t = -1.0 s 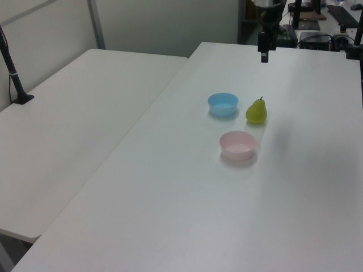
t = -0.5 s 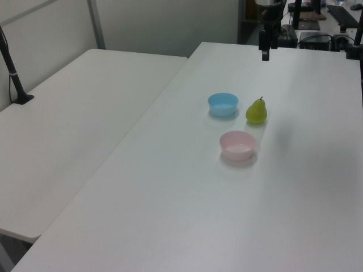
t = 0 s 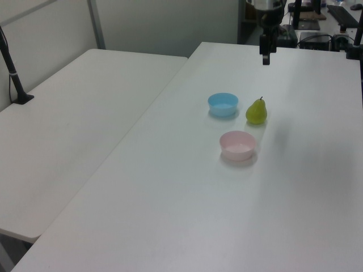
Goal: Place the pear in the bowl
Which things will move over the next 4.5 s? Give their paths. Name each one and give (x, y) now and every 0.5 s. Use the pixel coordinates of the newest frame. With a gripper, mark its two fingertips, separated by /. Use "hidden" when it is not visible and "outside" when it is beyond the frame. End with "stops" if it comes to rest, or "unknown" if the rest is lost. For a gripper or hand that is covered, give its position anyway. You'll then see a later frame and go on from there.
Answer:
green pear: (256, 112) (256, 112) (256, 112) (256, 113) (253, 106) (245, 100) (237, 129) (235, 143) stops
gripper: (273, 53)/(266, 65) (265, 79)/(260, 91) (260, 96)/(256, 111) (258, 111)/(255, 124) (254, 105)/(253, 117) (246, 98)/(244, 109) (236, 130)/(236, 143) (234, 135)/(234, 151) (240, 92)/(236, 105) (264, 58)/(254, 69)

